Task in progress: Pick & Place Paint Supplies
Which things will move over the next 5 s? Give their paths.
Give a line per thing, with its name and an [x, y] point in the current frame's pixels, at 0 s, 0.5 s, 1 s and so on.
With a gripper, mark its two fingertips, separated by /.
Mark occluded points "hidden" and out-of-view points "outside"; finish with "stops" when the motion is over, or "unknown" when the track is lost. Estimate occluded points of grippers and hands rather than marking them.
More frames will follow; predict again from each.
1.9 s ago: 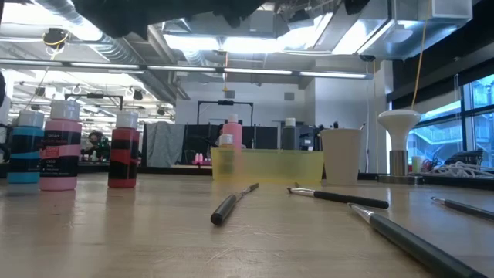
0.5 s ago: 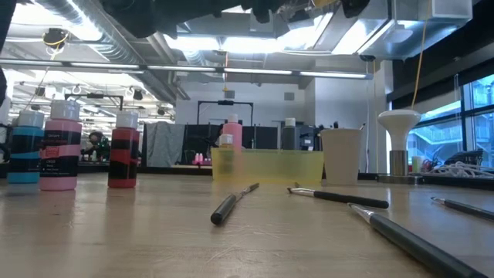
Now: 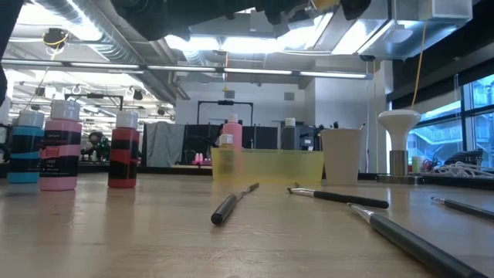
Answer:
yellow paint bottle: [324, 2] [318, 9] [311, 16] [304, 27] [297, 43] [289, 60] [285, 69] [282, 72] [280, 76] stops
robot's left gripper: outside outside outside [322, 9]/outside [322, 11]/[325, 2] [305, 64]/[309, 61] [294, 82]/[299, 80] stops
robot's right gripper: outside outside outside/[307, 5] outside outside outside/[315, 3] [303, 30]/[297, 44] [293, 42]/[288, 51] [286, 48]/[281, 55] [283, 59]/[279, 64] [282, 59]/[278, 64]

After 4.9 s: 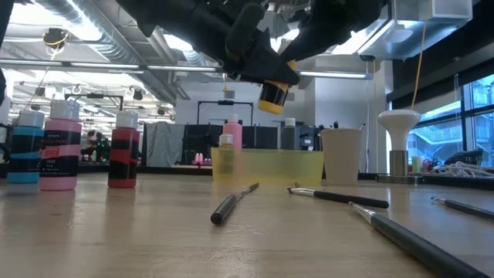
yellow paint bottle: [279, 79] [278, 80] [278, 81] [290, 88] [307, 74] [310, 75] [304, 99] [301, 133] [286, 141] [273, 149] [267, 149]
robot's left gripper: [293, 83]/[298, 81] [292, 85]/[297, 83] [292, 85]/[297, 83] [291, 78]/[300, 76] [247, 56]/[256, 55] [189, 66]/[197, 63] [183, 70]/[190, 68] [175, 73]/[181, 71] [175, 71]/[180, 69] [174, 71]/[180, 69] [173, 68]/[178, 66]
robot's right gripper: [282, 59]/[278, 64] [281, 60]/[279, 63] [282, 61]/[280, 63] [287, 69]/[286, 71] [319, 67]/[320, 68] [303, 41]/[307, 45] [302, 78]/[306, 81] [296, 118]/[301, 120] [284, 130]/[290, 132] [267, 132]/[272, 133] [263, 133]/[267, 134]

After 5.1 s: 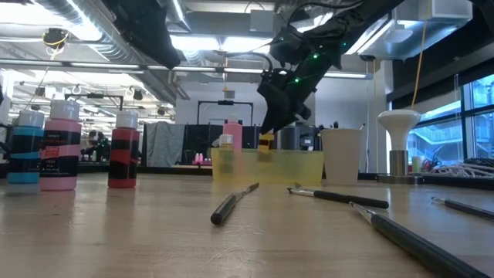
yellow paint bottle: [266, 149] [275, 154] [274, 153] [274, 156] [271, 159] stops
robot's right gripper: [262, 132]/[267, 134] [270, 138]/[274, 140] [271, 138]/[276, 140] [269, 137]/[274, 138] [265, 146]/[270, 147] [266, 149]/[274, 152] [263, 133]/[272, 137] [286, 109]/[294, 115] [321, 72]/[317, 90] [407, 129]/[420, 136] [417, 154]/[443, 164]

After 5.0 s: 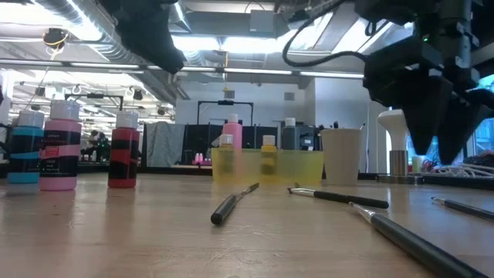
robot's left gripper: [176, 73]/[182, 69] [168, 71]/[168, 70] [165, 72]/[166, 71] [161, 75]/[158, 70] stops
robot's right gripper: [417, 154]/[443, 164] [411, 158]/[447, 166] [415, 163]/[458, 171] [410, 180]/[457, 188] [425, 204]/[481, 209] [434, 206]/[476, 209] [441, 207]/[462, 208] [448, 207]/[449, 207] [444, 206]/[444, 206] [439, 204]/[439, 204] [440, 206]/[441, 206]

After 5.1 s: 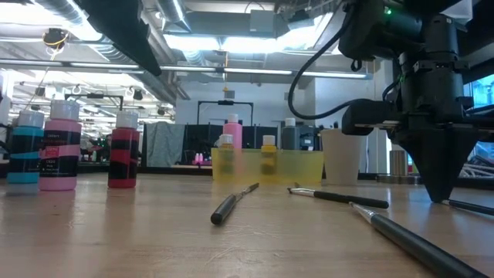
thin black paintbrush: [470, 207] [468, 207] [467, 208] [464, 208] [459, 208] [458, 208] [457, 208] [457, 208] [455, 207] [444, 188] hidden
robot's right gripper: [440, 206]/[442, 206] [434, 205]/[437, 205] [424, 204]/[432, 204] [410, 202]/[417, 203] [405, 201]/[413, 202] [411, 202]/[419, 202] [414, 202]/[422, 203] [418, 202]/[425, 203] [419, 207]/[419, 207] [389, 177]/[389, 177] [399, 105]/[399, 105]

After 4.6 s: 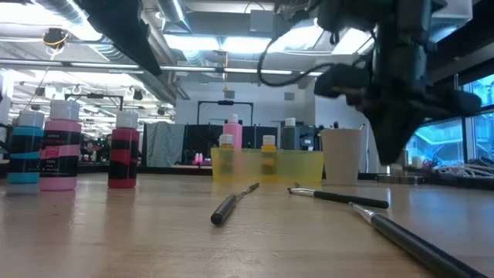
thin black paintbrush: [440, 178] hidden hidden hidden [401, 23] [395, 49] [386, 64] [365, 74] [341, 83] [342, 96] [341, 107]
robot's right gripper: [387, 165]/[387, 165] [396, 91]/[396, 91] [362, 6]/[362, 6] outside outside [399, 17]/[399, 17] [390, 22]/[390, 22] [369, 40]/[369, 40] [339, 55]/[339, 55] [340, 69]/[340, 69] [334, 80]/[334, 80]

